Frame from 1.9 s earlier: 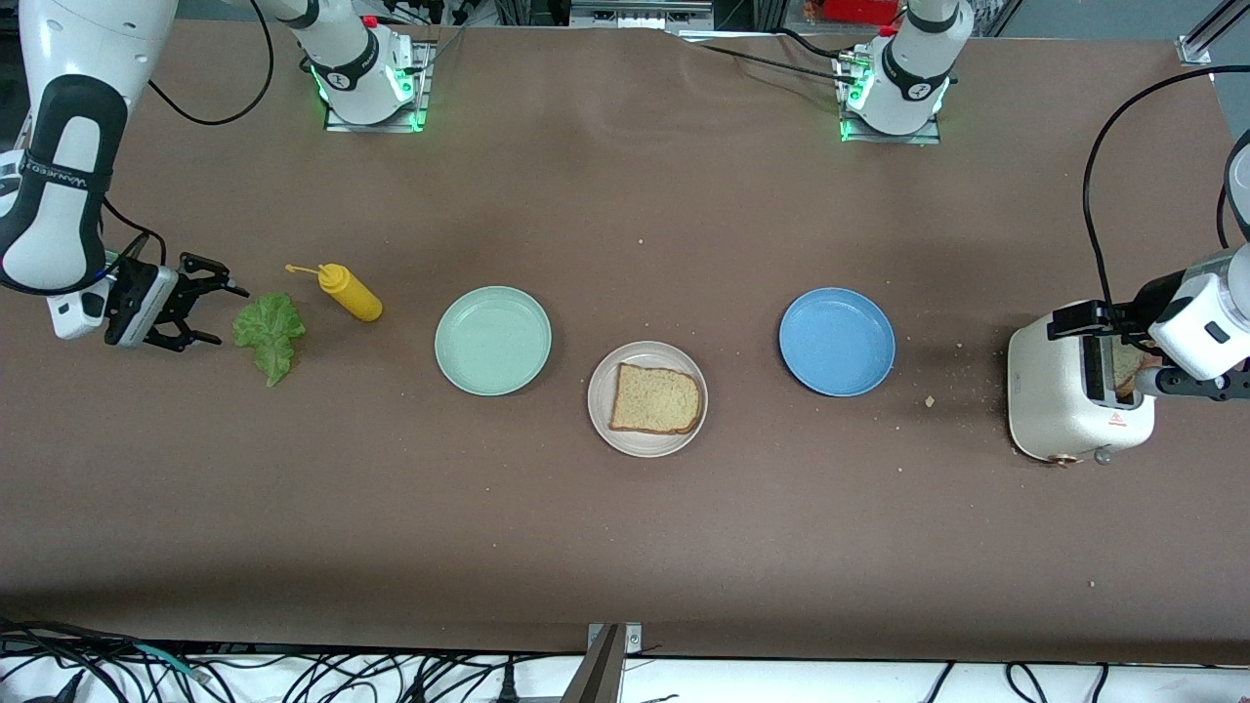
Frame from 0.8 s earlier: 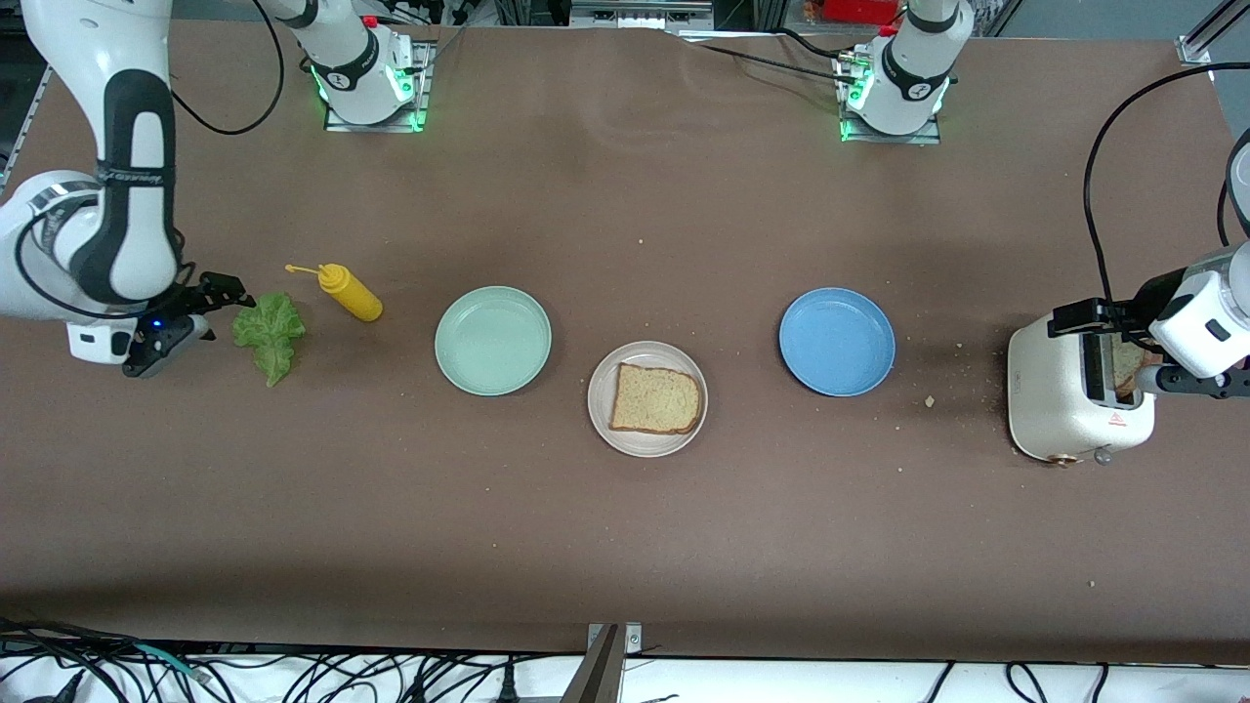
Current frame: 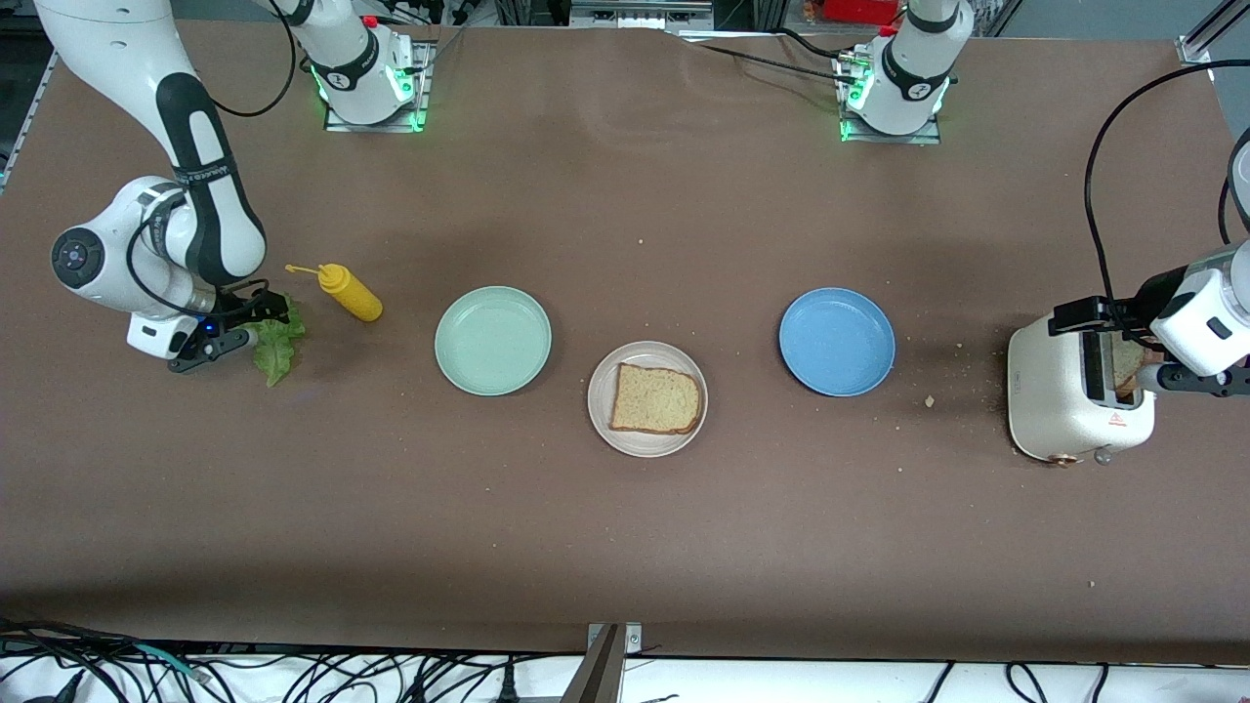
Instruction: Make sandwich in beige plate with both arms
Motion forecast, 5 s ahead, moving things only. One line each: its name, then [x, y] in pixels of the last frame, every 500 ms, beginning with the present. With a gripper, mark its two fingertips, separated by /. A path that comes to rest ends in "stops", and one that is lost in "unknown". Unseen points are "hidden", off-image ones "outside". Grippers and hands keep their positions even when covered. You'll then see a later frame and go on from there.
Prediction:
green lettuce leaf: [271, 336] [286, 327] [283, 328] [245, 324] [265, 315] [321, 305] [479, 355] [609, 416] [654, 419] [662, 415] [665, 422]
robot's right gripper: [236, 339]/[282, 319] [254, 331]/[282, 320] [268, 326]/[273, 324] [236, 329]/[239, 328] [176, 308]/[179, 306] [299, 303]/[302, 304] [465, 341]/[467, 343] [603, 405]/[604, 408] [649, 407]/[649, 409] [656, 397]/[659, 406] [650, 376]/[660, 418]

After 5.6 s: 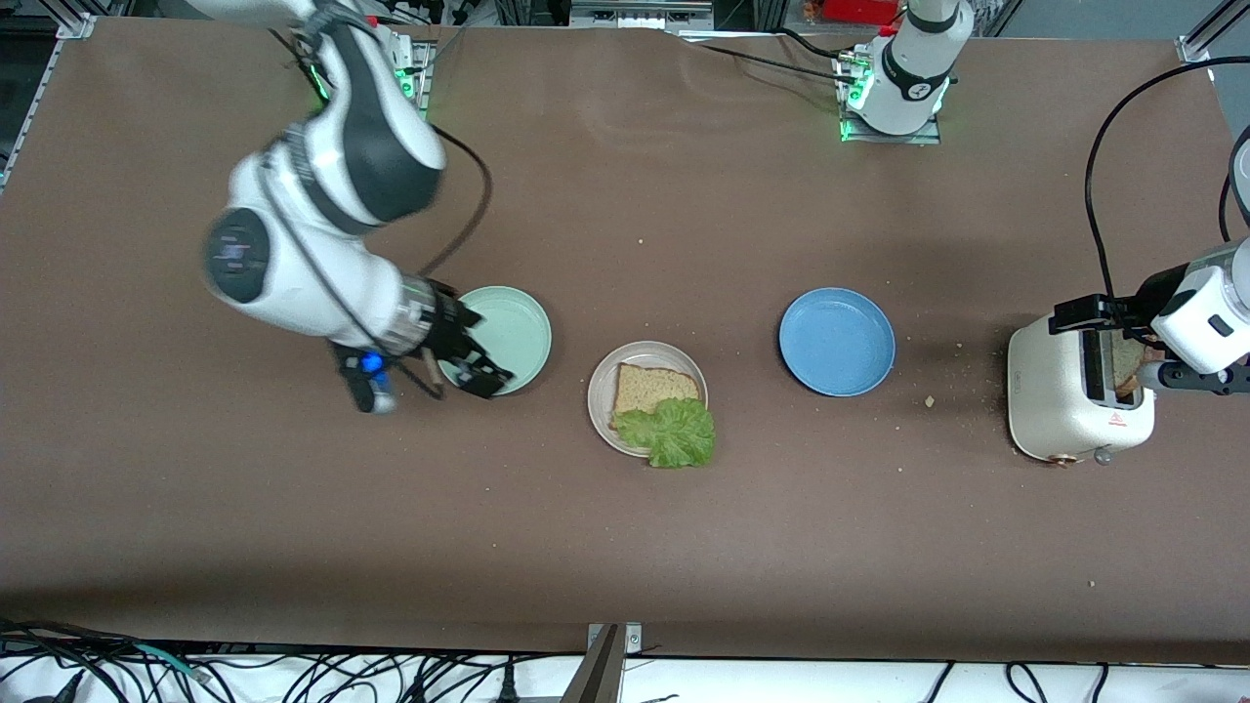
robot's left gripper: [1054, 326]/[1122, 330] [1054, 326]/[1122, 330] [1053, 326]/[1122, 330] [1053, 326]/[1121, 330] [1053, 326]/[1121, 330] [1053, 326]/[1121, 329] [1099, 323]/[1171, 324] [1138, 329]/[1207, 331] [1113, 348]/[1171, 352] [1143, 345]/[1156, 348] [1182, 335]/[1190, 338]
robot's right gripper: [480, 325]/[508, 378] [252, 300]/[305, 331] [132, 302]/[203, 311] stops

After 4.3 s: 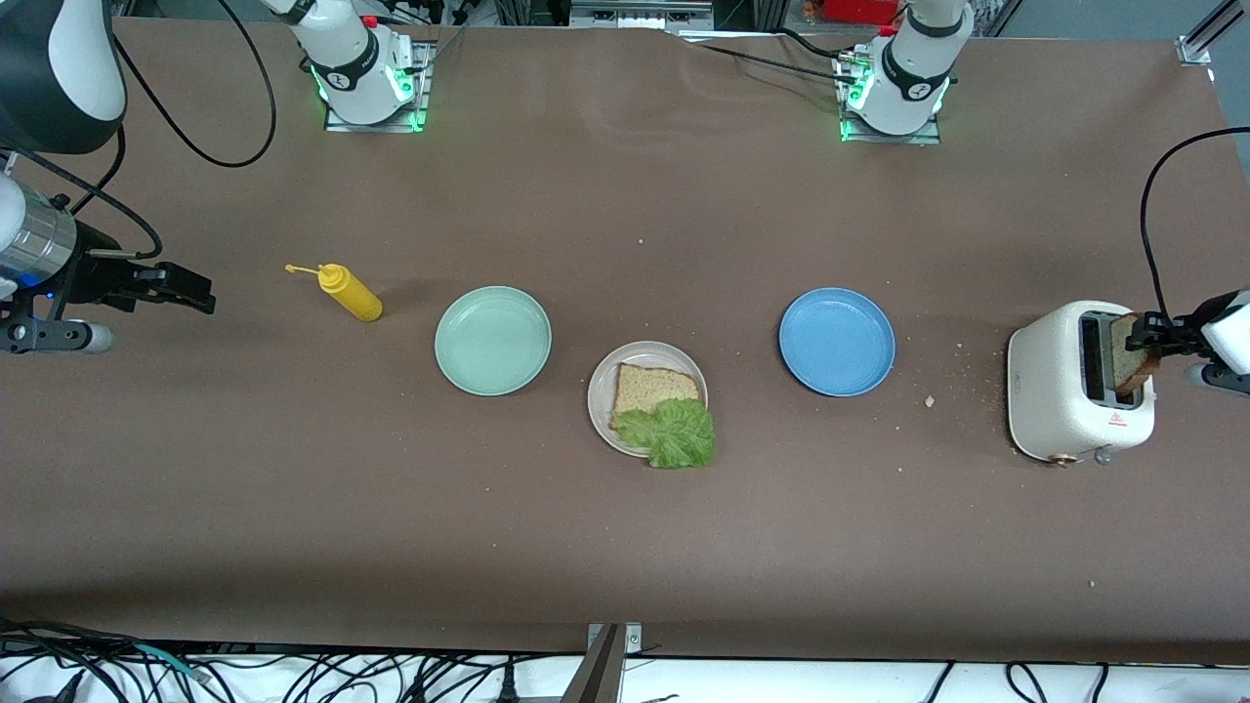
slice of bread: [1131, 355] [1147, 354] [1036, 353] [892, 353] [776, 350] [693, 369] [663, 384] [661, 397] [664, 410] stops
robot's left gripper: [1129, 344]/[1160, 350] [1162, 339]/[1170, 341] [1143, 325]/[1150, 328] [924, 342]/[927, 345] [784, 350]/[786, 349] [725, 365]/[727, 365] [680, 379]/[682, 379] [677, 384]/[679, 386] [682, 399]/[688, 417] [694, 413]/[706, 436] [726, 435]/[737, 457]

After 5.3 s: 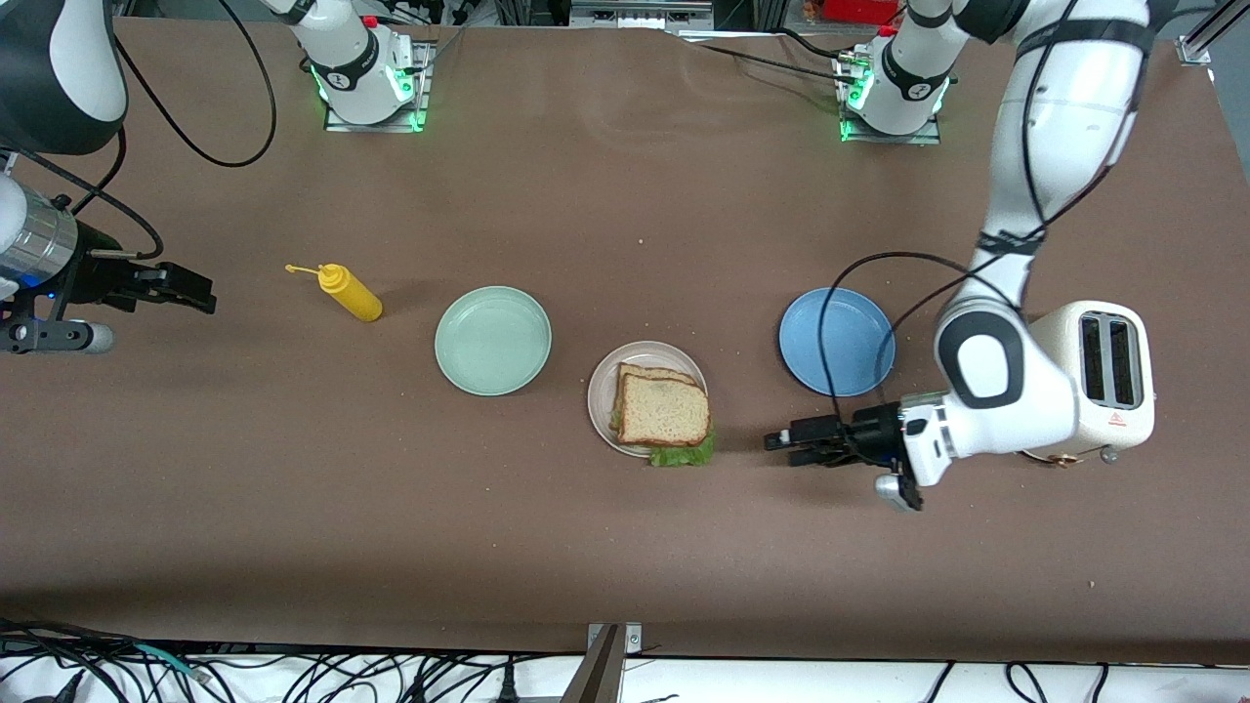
robot's left gripper: [764, 443]/[786, 459] [852, 427]/[903, 432] [979, 389]/[1043, 391] [1058, 366]/[1133, 363] [1090, 333]/[1167, 326] [1112, 325]/[1190, 314] [1119, 318]/[1198, 307] [1102, 284]/[1187, 277] [1087, 235]/[1172, 231] [1087, 198]/[1169, 199] [1094, 199]/[1178, 201]

